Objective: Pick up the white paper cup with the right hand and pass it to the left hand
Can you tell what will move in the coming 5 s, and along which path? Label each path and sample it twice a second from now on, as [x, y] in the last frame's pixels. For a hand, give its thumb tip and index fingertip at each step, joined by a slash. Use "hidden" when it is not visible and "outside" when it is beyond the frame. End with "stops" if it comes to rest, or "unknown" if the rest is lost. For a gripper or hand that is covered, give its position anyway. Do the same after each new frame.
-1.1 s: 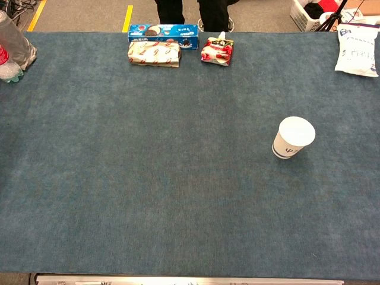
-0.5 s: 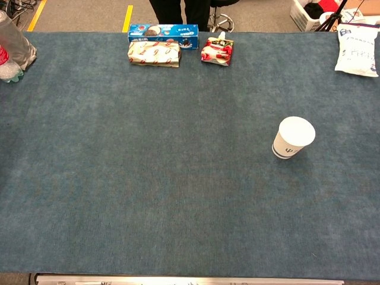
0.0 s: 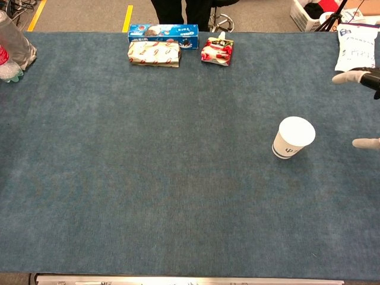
white paper cup: [293, 137] [293, 137] [293, 137] [294, 137] [294, 138] [297, 138] [297, 136] [300, 106] [283, 78] [261, 67] [241, 70]
left robot hand: outside outside outside outside outside outside outside outside [60, 122]/[63, 85] [104, 117]/[104, 70] [138, 113]/[136, 60]
right robot hand: [353, 143]/[333, 80] [324, 151]/[296, 88] [312, 160]/[284, 102] [303, 157]/[279, 107] [302, 156]/[282, 118] [303, 154]/[288, 121] [304, 152]/[290, 119] [309, 124]/[296, 87] [292, 97]/[278, 58] [271, 86]/[256, 45] [253, 87]/[237, 47]

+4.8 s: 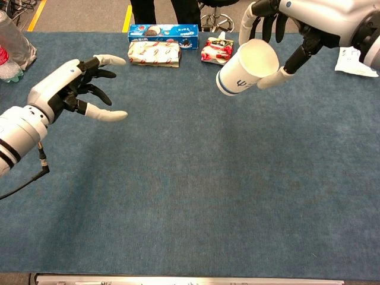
white paper cup: [248, 67] [232, 73] [215, 77] [197, 79] [185, 80] [182, 81] [183, 82] [182, 81] [178, 83] stops
left robot hand: [126, 115]/[125, 62] [156, 110]/[154, 57] [176, 109]/[173, 56] [184, 111]/[181, 59] [191, 117]/[186, 64] [194, 118]/[188, 67] [193, 114]/[185, 68] [194, 113]/[183, 70] [192, 110]/[180, 71] stops
right robot hand: [259, 85]/[243, 45] [244, 90]/[227, 50] [226, 92]/[209, 54] [209, 94]/[192, 56] [197, 94]/[180, 57] [194, 96]/[177, 58] [195, 97]/[177, 59] [194, 96]/[177, 59] [193, 98]/[176, 61] [194, 99]/[177, 62] [192, 99]/[171, 54]

